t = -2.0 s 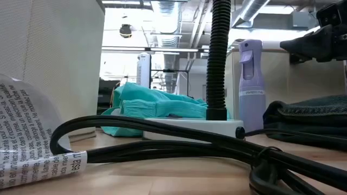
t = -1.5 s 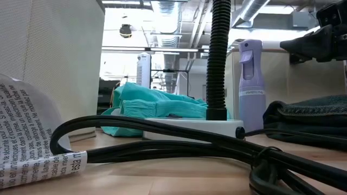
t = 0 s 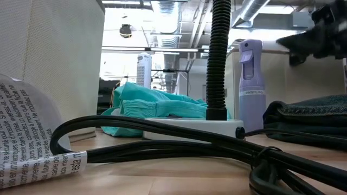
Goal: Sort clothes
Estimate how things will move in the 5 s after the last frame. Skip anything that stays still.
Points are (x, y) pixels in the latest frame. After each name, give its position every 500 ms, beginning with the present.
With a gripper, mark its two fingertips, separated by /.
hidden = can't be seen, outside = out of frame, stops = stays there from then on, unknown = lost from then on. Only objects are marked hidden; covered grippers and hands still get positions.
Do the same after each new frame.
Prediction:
left gripper: outside (122, 42)/(116, 43) (119, 73)/(111, 74) (119, 81)/(107, 83) (125, 65)/(114, 68) (125, 66)/(116, 69) (120, 83)/(112, 85) (115, 100)/(107, 101) (112, 117)/(104, 117) (110, 120)/(101, 120) (105, 124)/(98, 124)
right gripper: (276, 41)/(279, 43) (294, 36)/(294, 43) outside outside outside outside outside outside outside outside outside

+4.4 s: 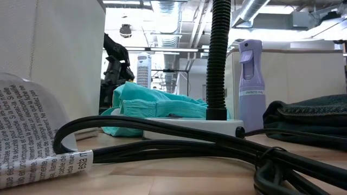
black garment: hidden hidden hidden hidden (103, 115) (104, 107) (107, 94) (108, 79) (109, 63) (110, 46) (113, 34)
left gripper: (111, 120)/(101, 120) (106, 123)/(99, 123) (103, 124)/(99, 124) (104, 121)/(101, 121) (106, 112)/(104, 112) (108, 93)/(106, 93) (108, 66)/(106, 66) (105, 36)/(103, 36) (102, 18)/(100, 18) outside outside

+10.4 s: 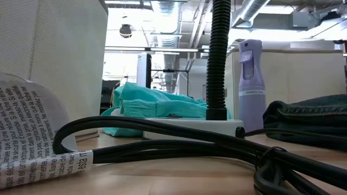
right gripper: outside outside outside outside outside (329, 95)/(345, 93) (321, 130)/(336, 124) (318, 147)/(331, 136) (302, 123)/(326, 122) (308, 129)/(328, 125) (321, 144)/(332, 134)

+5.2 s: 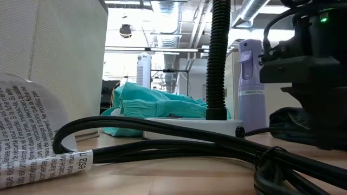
dark blue jeans: (316, 127) (317, 127) (319, 112) (322, 83) (323, 63) (322, 64) (322, 54) (321, 49) (314, 55) (307, 60) (301, 62)
right gripper: (326, 150)/(333, 138) (338, 138)/(342, 131) outside outside outside outside outside outside outside outside outside

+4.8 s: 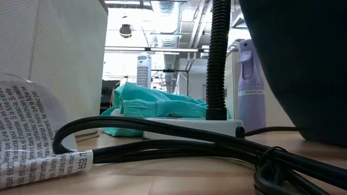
dark blue jeans: (306, 62) (296, 64) (291, 65) (294, 60) (293, 52) (285, 43) (273, 31) (261, 18) (244, 7) (227, 1) (221, 0)
lavender spray bottle: (252, 88) (252, 88) hidden (248, 88) (246, 88) stops

